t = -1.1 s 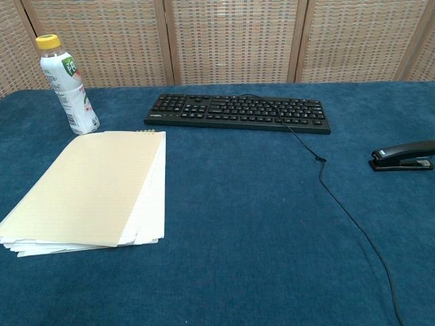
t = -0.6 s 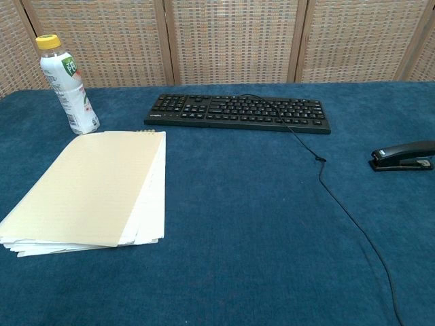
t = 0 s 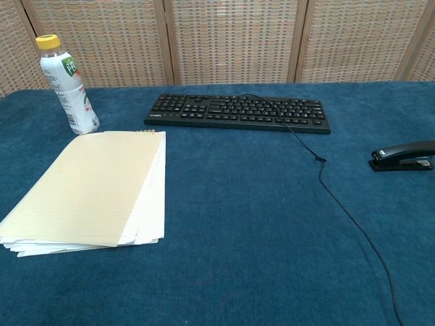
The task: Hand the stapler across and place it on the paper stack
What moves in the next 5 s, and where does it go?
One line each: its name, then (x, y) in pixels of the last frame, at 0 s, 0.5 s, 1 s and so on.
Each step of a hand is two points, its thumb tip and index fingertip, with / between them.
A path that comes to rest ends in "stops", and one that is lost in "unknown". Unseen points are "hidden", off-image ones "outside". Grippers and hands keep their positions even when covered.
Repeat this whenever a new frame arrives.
black stapler: (405, 156) (405, 156) (405, 156) (405, 156) (400, 150) (364, 148) (286, 163) (238, 180) (236, 191) stops
right robot hand: outside outside (434, 170)/(430, 129) (430, 173)/(420, 139) (412, 162)/(407, 138) (367, 156)/(371, 136) (291, 171)/(293, 149) (258, 183)/(252, 150) (290, 181)/(267, 120) (393, 172)/(362, 98) outside

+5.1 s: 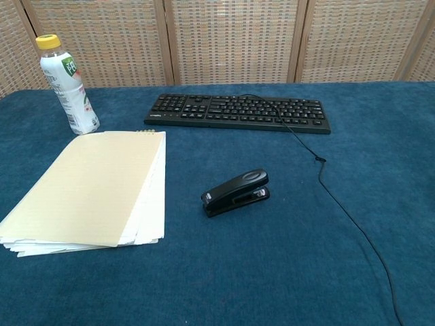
black stapler: (235, 193) (235, 193) (235, 193) (235, 193) (235, 193) (235, 193) (222, 166) (169, 127) (71, 120) (73, 144) (81, 163)
left robot hand: outside (38, 161)/(49, 123) (135, 177)/(144, 142) (181, 193)/(185, 158) (216, 202)/(216, 167) (230, 207)/(228, 176) (219, 185)/(220, 151) (159, 148)/(167, 110) (53, 139)/(69, 102) (58, 163)/(75, 127) (68, 182)/(84, 147)

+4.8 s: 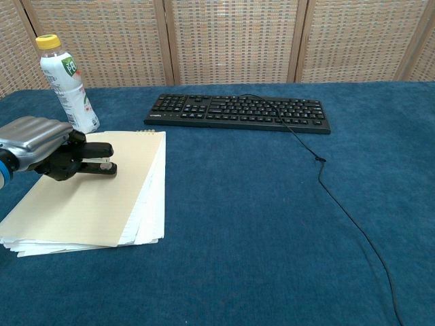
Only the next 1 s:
black stapler: (80, 158) (82, 174) (82, 174)
left robot hand: (67, 177)/(83, 143) (69, 192)/(86, 157) (77, 180)/(99, 126)

